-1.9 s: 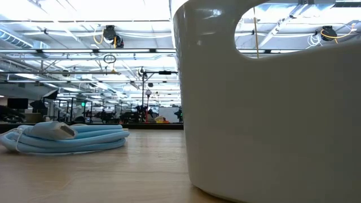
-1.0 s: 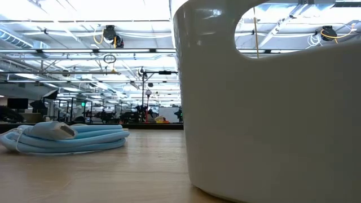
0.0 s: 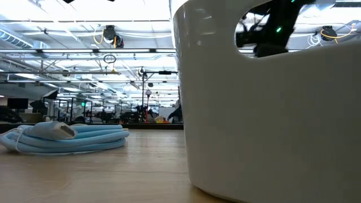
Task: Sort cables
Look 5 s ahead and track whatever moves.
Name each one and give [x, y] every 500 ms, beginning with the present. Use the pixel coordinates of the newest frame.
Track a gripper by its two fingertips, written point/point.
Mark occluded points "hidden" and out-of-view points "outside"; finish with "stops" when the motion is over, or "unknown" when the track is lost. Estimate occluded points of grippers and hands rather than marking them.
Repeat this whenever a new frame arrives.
beige coiled cable: hidden hidden hidden hidden hidden hidden [305, 24] [337, 28] [352, 30] hidden hidden
robot's left gripper: outside outside [118, 0]/outside [118, 1]/outside [118, 1]/outside [115, 4]/outside [114, 6]/outside [114, 7]/[117, 0] [107, 16]/[111, 7] stops
robot's right gripper: [257, 85]/[257, 84] [269, 110]/[267, 108] [260, 112]/[258, 109] [264, 130]/[261, 128] [260, 122]/[259, 122] [253, 37]/[253, 38] [321, 27]/[319, 29] outside outside outside outside/[297, 17]

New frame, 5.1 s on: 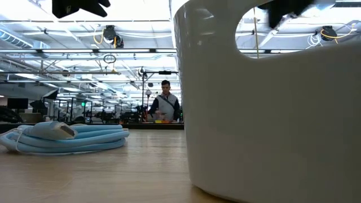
light blue coiled cable: [64, 139] [64, 139] [64, 139] [64, 139] [66, 138] [75, 136] [99, 95] [127, 45] [147, 4] [139, 3] [138, 2]
robot's left gripper: [107, 16]/[110, 7] [94, 10]/outside [61, 88]/[70, 64] [43, 122]/[60, 107] [49, 128]/[63, 117] [52, 144]/[62, 138] [105, 78]/[108, 75] [131, 34]/[132, 30] [137, 8]/[138, 5] outside outside
robot's right gripper: [291, 18]/[273, 29] [196, 24]/[198, 31] [177, 20]/[181, 28] [165, 7]/[168, 16] outside/[163, 2] outside/[170, 5] outside/[193, 11] outside outside outside outside

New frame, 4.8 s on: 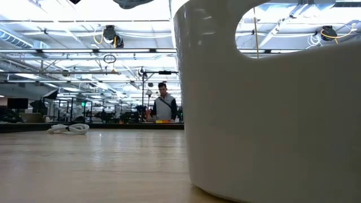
light blue coiled cable: [134, 2] [143, 3] [139, 1] [130, 1] hidden hidden hidden [115, 6] [114, 11] [112, 4] [103, 1]
robot's left gripper: outside outside outside outside outside outside outside [101, 6]/outside [72, 4]/outside [90, 7]/outside outside
robot's right gripper: outside outside outside outside outside outside outside outside outside/[115, 3] outside outside

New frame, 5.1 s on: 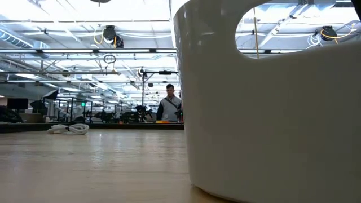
light blue coiled cable: [100, 1] [24, 5] hidden hidden hidden hidden hidden hidden hidden hidden hidden

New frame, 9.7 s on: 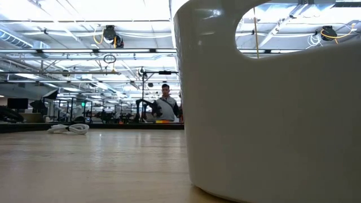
robot's left gripper: outside outside outside outside outside outside outside outside outside [54, 60]/[47, 58] [56, 107]/[47, 110]

